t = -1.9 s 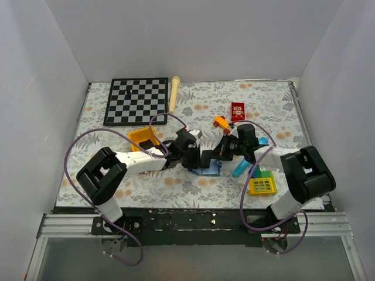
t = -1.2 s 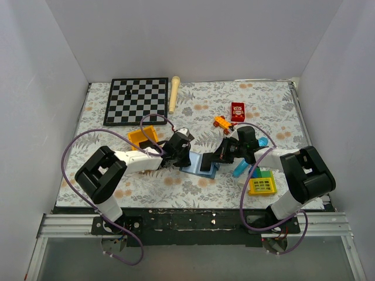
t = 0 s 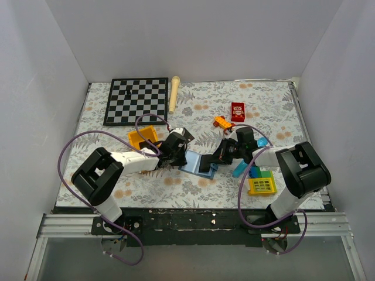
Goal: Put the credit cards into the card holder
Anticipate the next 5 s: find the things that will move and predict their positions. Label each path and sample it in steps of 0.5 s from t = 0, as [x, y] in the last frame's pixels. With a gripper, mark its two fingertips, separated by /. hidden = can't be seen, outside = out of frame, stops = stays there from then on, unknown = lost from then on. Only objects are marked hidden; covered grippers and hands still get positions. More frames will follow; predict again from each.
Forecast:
black credit card: [205, 163] [203, 163] [202, 163] [201, 162] [199, 162] [197, 162] stops
robot's left gripper: [184, 161]/[186, 161] [185, 161]/[186, 161] [185, 161]/[187, 161] [186, 161]/[187, 161] [186, 161]/[187, 161] [186, 161]/[187, 161] [186, 162]/[188, 162] [186, 167]/[187, 167] [181, 168]/[183, 167] [179, 154]/[182, 154] [179, 157]/[182, 157]
robot's right gripper: [207, 160]/[207, 160] [205, 160]/[205, 160] [203, 160]/[203, 160] [201, 160]/[201, 160] [199, 159]/[199, 159] [196, 159]/[196, 159] [198, 158]/[205, 161] [206, 164]/[206, 164] [207, 166]/[207, 166] [206, 165]/[206, 165] [202, 163]/[202, 163]

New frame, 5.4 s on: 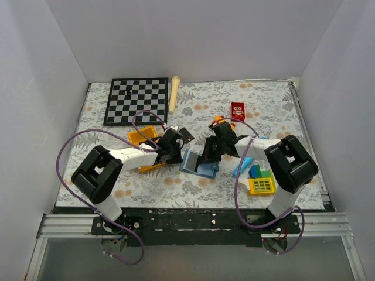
blue card holder: [199, 164] [200, 164] [203, 164] [211, 166] [210, 165] [212, 165] [216, 164] [218, 164] [219, 164] [218, 164] [214, 166]
black credit card: [193, 162] [193, 162] [196, 163] [203, 166] [202, 165] [204, 166] [208, 166] [210, 167] [211, 167] [210, 167] [207, 169]
robot's left gripper: [178, 160]/[181, 160] [179, 160]/[182, 160] [181, 162]/[184, 162] [191, 171]/[194, 171] [179, 170]/[183, 170] [192, 153]/[196, 153] [206, 162]/[209, 162] [207, 167]/[210, 167] stops
robot's right gripper: [199, 162]/[199, 162] [197, 161]/[197, 161] [199, 157]/[200, 158] [205, 158]/[206, 159] [213, 160]/[215, 160] [220, 161]/[220, 161] [221, 161]/[221, 161] [227, 160]/[229, 160] [229, 160]/[232, 160] [221, 161]/[223, 161] [211, 161]/[214, 161]

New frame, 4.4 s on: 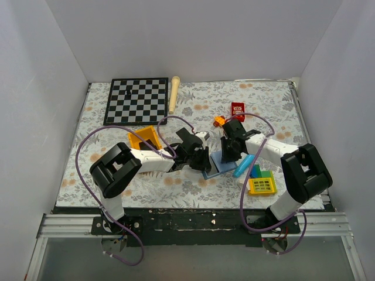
blue card holder: [219, 164] [215, 166] [211, 167] [209, 168] stops
black credit card: [211, 167] [207, 169] [203, 171] [200, 172] stops
robot's left gripper: [208, 167]/[211, 167] [207, 167]/[210, 168] [201, 170]/[202, 170] [202, 163]/[203, 163] [201, 167]/[202, 167] [200, 168]/[201, 169] [201, 168]/[202, 168] [202, 168]/[203, 169] [202, 169]/[203, 169] [200, 169]/[201, 169] [207, 162]/[208, 162]
robot's right gripper: [222, 161]/[225, 161] [212, 161]/[215, 161] [210, 163]/[210, 163] [210, 163]/[210, 163] [210, 163]/[210, 163] [213, 162]/[214, 162] [215, 161]/[218, 161] [216, 162]/[217, 162] [211, 165]/[212, 165] stops

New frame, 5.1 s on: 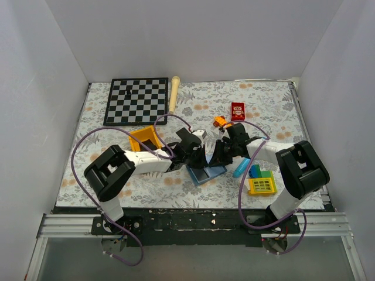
robot's left gripper: [207, 165]/[208, 165] [204, 169]/[205, 169] [202, 170]/[203, 171] [202, 170]/[204, 170] [202, 170]/[204, 170] [202, 170]/[204, 170] [202, 170]/[204, 171] [202, 170]/[204, 171] [201, 171]/[202, 171] stops

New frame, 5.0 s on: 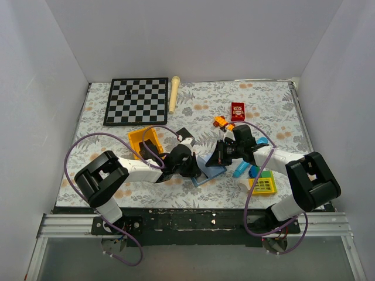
robot's left gripper: [199, 172]/[200, 172] [199, 172]/[200, 172] [199, 172]/[200, 172] [199, 172]/[200, 172] [199, 172]/[200, 172] [196, 173]/[197, 173] [198, 159]/[199, 159] [201, 155]/[202, 155] [200, 156]/[202, 156] [195, 167]/[197, 167] [195, 167]/[196, 167]
robot's right gripper: [206, 164]/[206, 164] [206, 164]/[206, 164] [206, 164]/[207, 164] [207, 164]/[207, 164] [207, 162]/[208, 163] [208, 162]/[208, 162] [207, 163]/[207, 163] [207, 163]/[207, 163] [207, 163]/[207, 163] [207, 163]/[207, 163] [214, 165]/[214, 165]

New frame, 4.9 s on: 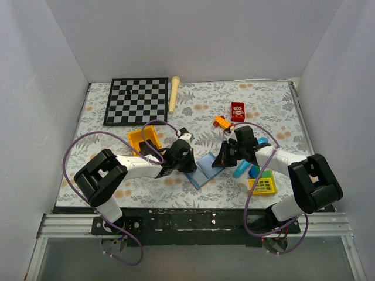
black credit card: [185, 135] [185, 135] [185, 135] [185, 135] [185, 135] [185, 135] [185, 135] [185, 136] [182, 143] [181, 149] hidden
robot's left gripper: [195, 167]/[196, 167] [196, 169]/[197, 169] [195, 168]/[196, 169] [187, 151]/[190, 151] [164, 140]/[177, 138] [154, 138]/[168, 135] [152, 140]/[167, 136] [151, 142]/[166, 138] [151, 143]/[166, 140] [150, 144]/[165, 141] [146, 148]/[162, 144]
robot's right gripper: [212, 165]/[212, 165] [221, 161]/[223, 162] [219, 156]/[220, 157] [212, 145]/[214, 145] [185, 122]/[191, 122] [179, 126]/[187, 125] [181, 128]/[190, 127] [184, 134]/[189, 133] [183, 145]/[188, 144] [181, 155]/[185, 153] [179, 169]/[183, 167]

